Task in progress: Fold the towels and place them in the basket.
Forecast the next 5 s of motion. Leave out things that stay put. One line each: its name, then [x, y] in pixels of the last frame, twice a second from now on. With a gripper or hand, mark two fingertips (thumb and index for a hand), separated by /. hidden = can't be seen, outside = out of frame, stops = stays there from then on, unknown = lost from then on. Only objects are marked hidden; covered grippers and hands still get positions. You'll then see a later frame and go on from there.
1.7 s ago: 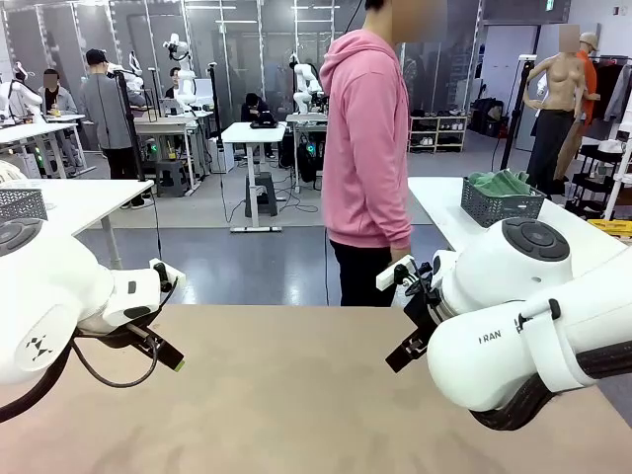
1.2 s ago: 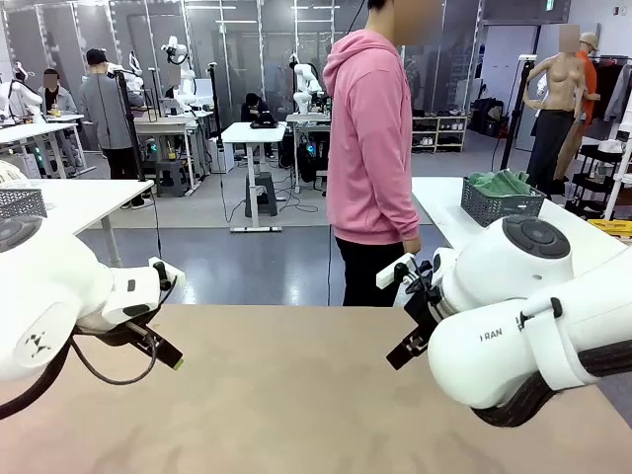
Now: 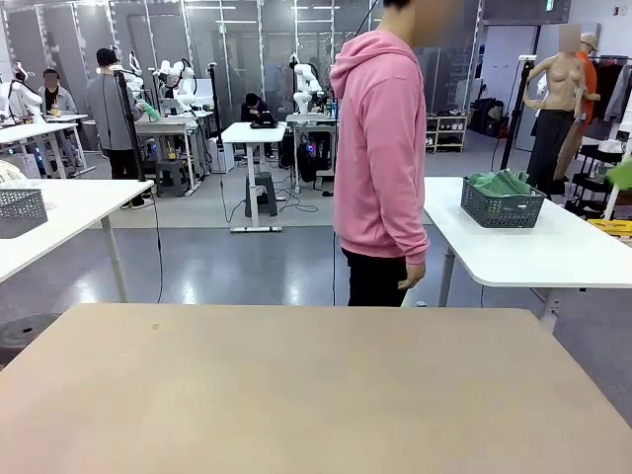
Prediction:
light blue towel: hidden hidden hidden hidden hidden [474, 168] [461, 175] hidden hidden hidden hidden
dark gray plastic basket: [503, 203] [503, 203] [496, 200] [496, 181] [502, 152] [508, 123] [515, 155] [506, 209] [553, 232] [576, 237] [579, 237]
green towel: [500, 185] [500, 185] [498, 180] [494, 181] [489, 184] [483, 187] [483, 187] [483, 187] hidden [483, 187] [483, 187]
hand on the left: [411, 281]/[400, 287] [493, 202]/[499, 212] [506, 192]/[509, 203] [514, 171]/[515, 183] [517, 144]/[520, 156] [520, 118]/[525, 128] [523, 143]/[530, 151] [510, 191]/[520, 204] [420, 245]/[418, 255] [380, 256]/[374, 264] [401, 248]/[393, 257]
hand on the right: outside [457, 173]/[464, 171] outside outside outside [472, 116]/[478, 113] [484, 134]/[492, 132] [480, 174]/[488, 178] [525, 201]/[537, 201] [521, 201]/[533, 197] [488, 188]/[500, 183]
robot's right gripper: outside/[619, 180] outside stops

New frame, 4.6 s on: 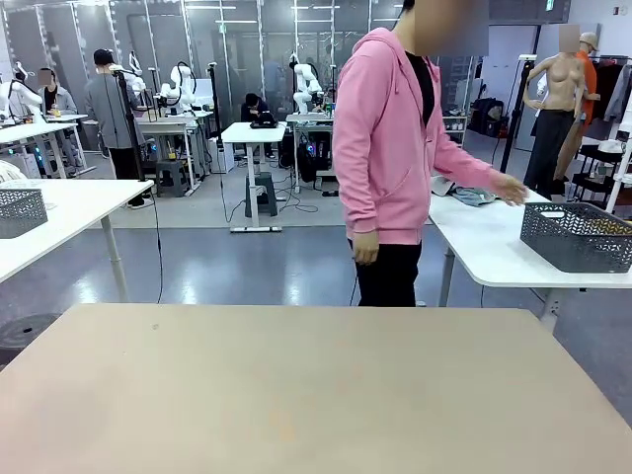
light blue towel: hidden hidden [449, 180] [386, 206] [323, 233] [300, 259] [291, 254] [276, 363] [286, 405] [283, 397] [283, 397]
hand on the left: [375, 256]/[369, 264] [408, 246]/[398, 255] [424, 234]/[413, 244] [377, 208]/[371, 218] [329, 183]/[329, 192] [265, 213]/[268, 225] [210, 193]/[211, 211] [192, 233]/[182, 260] [227, 334]/[225, 349] [230, 307]/[227, 322] [222, 294]/[220, 302]
hand on the right: [517, 200]/[528, 196] [481, 185]/[493, 180] [441, 171]/[452, 168] [388, 165]/[393, 167] [335, 159]/[333, 167] [324, 200]/[318, 210] [356, 187]/[350, 199] [377, 240]/[372, 252] [362, 345]/[368, 356] [355, 304]/[369, 318] [391, 262]/[402, 267]

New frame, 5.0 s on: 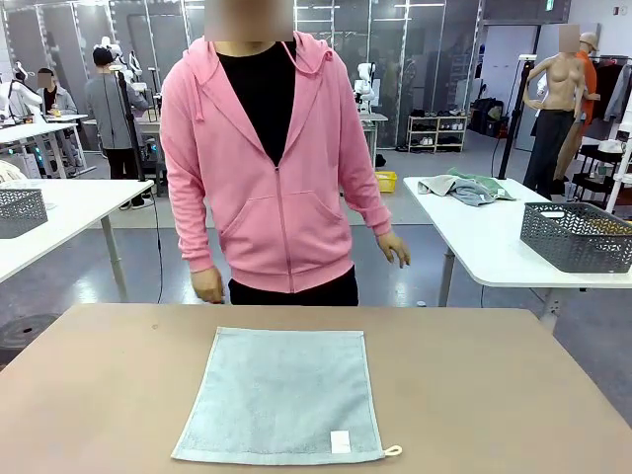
gray towel: [472, 192] [472, 192] [472, 192] [472, 192] hidden hidden hidden [468, 188] [469, 190] [465, 180] [458, 152]
hand on the left: [222, 294]/[220, 302] [267, 282]/[262, 292] [340, 274]/[333, 282] [397, 247]/[385, 257] [405, 256]/[391, 266] outside outside [415, 221]/[407, 230] [409, 231]/[399, 239] [430, 222]/[421, 231] [461, 192]/[456, 204]
hand on the right: [391, 262]/[402, 267] [385, 246]/[392, 255] [390, 233]/[396, 245] [422, 183]/[432, 184] [428, 186]/[437, 184] outside outside [455, 175]/[465, 170] [464, 183]/[474, 180] [460, 166]/[468, 161] [455, 132]/[461, 125]
robot's left gripper: outside outside [22, 338]/[42, 269] [39, 354]/[60, 285] [61, 373]/[82, 304] [138, 411]/[152, 352] [178, 442]/[192, 388] [183, 448]/[197, 397] [188, 461]/[199, 410] [184, 471]/[194, 422] [190, 467]/[194, 448]
robot's right gripper: outside [611, 190]/[591, 231] [501, 270]/[510, 332] [489, 282]/[500, 345] [469, 292]/[482, 358] [400, 352]/[418, 414] [367, 385]/[384, 442] [365, 403]/[384, 456] [368, 425]/outside [372, 435]/outside [374, 443]/outside

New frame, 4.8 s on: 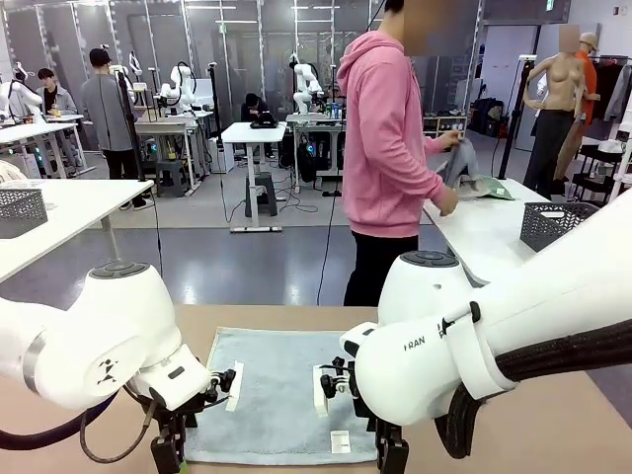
light blue towel: [283, 397] [283, 397] [284, 398] [283, 399] [280, 398] [274, 393] [273, 390] [272, 381] [271, 377] [271, 373] [272, 370]
gray towel: [458, 166] [458, 131] [446, 159] [441, 174] [436, 186] [449, 177] [480, 169] [494, 181] [483, 205] [476, 219] [481, 222]
hand on the left: [455, 201]/[449, 212] [470, 179]/[467, 191] [466, 148]/[470, 155] [462, 147]/[466, 153] [457, 150]/[461, 156] [469, 156]/[472, 166] [499, 151]/[503, 162] [507, 155]/[512, 164] outside outside outside
hand on the right: [456, 142]/[461, 135] [452, 116]/[460, 111] [445, 128]/[452, 122] [446, 139]/[454, 135] [449, 148]/[457, 145] [461, 145]/[471, 142] [473, 138]/[483, 135] [473, 138]/[482, 134] outside outside outside
robot's left gripper: outside/[195, 430] [189, 469]/[196, 436] [192, 454]/[194, 446] [193, 452]/[194, 447] [188, 447]/[189, 442] [173, 424]/[174, 419] [174, 426]/[175, 421] [188, 366]/[190, 363] [193, 353]/[194, 351] [198, 347]/[198, 345] [202, 345]/[203, 343]
robot's right gripper: [373, 437]/outside [376, 472]/outside [379, 463]/[379, 467] [377, 458]/[377, 462] [368, 433]/[368, 437] [366, 403]/[366, 407] [364, 403]/[365, 407] [359, 351]/[359, 354] [350, 330]/[350, 332] stops

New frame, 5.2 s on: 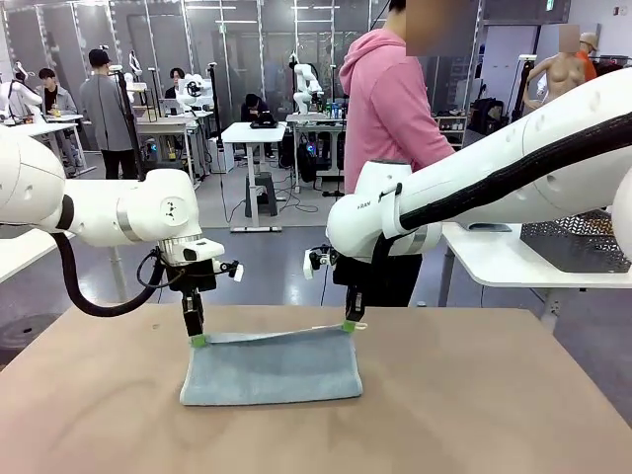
gray towel: [484, 223] [485, 224] [485, 224] [482, 222] [481, 220] hidden hidden hidden hidden [500, 251] [500, 251]
robot's left gripper: [200, 346]/[201, 343] [203, 346]/[205, 337] [202, 340]/[204, 323] [201, 341]/[204, 324] [198, 322]/[192, 305] [142, 304]/[122, 288] [95, 297]/[76, 278] [91, 295]/[72, 277] [1, 252]/outside outside outside
robot's right gripper: [349, 326]/[349, 329] [348, 308]/[346, 333] [349, 304]/[346, 327] [348, 306]/[345, 327] [354, 302]/[337, 325] [371, 313]/[337, 332] [373, 323]/[338, 341] [374, 326]/[338, 342] [379, 341]/[339, 345] [376, 356]/[336, 358] [358, 369]/[351, 369]

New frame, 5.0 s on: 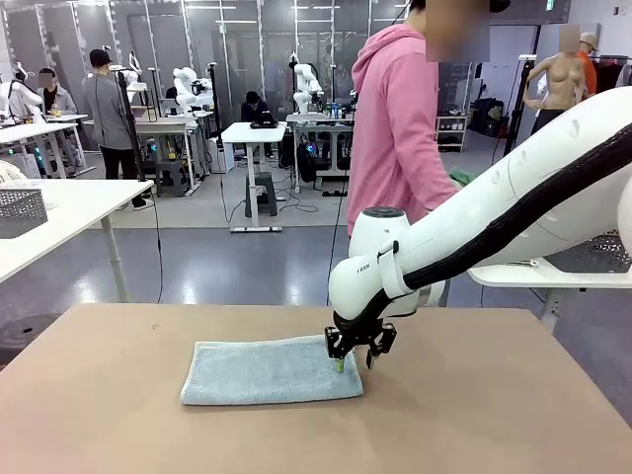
light blue towel: [273, 371] [274, 371] [295, 371] [316, 371] [318, 371] [301, 372] [292, 373] stops
green towel: [483, 187] hidden hidden [478, 183] hidden hidden hidden [459, 124] [456, 123] hidden hidden
hand on the left: outside outside outside outside outside [407, 241]/[398, 250] [420, 244]/[409, 252] outside outside outside outside
hand on the right: outside [463, 183]/[474, 178] [468, 174]/[478, 169] [473, 166]/[482, 160] outside outside outside [448, 111]/[454, 119] [438, 118]/[444, 125] [426, 135]/[434, 140] [423, 140]/[431, 144]
robot's right gripper: [358, 369]/[351, 369] [355, 371]/[345, 371] [348, 371]/[346, 371] [388, 347]/[386, 348] [352, 327]/[350, 328] [298, 338]/[296, 339] [278, 347]/[260, 348] [276, 349]/[253, 349] stops

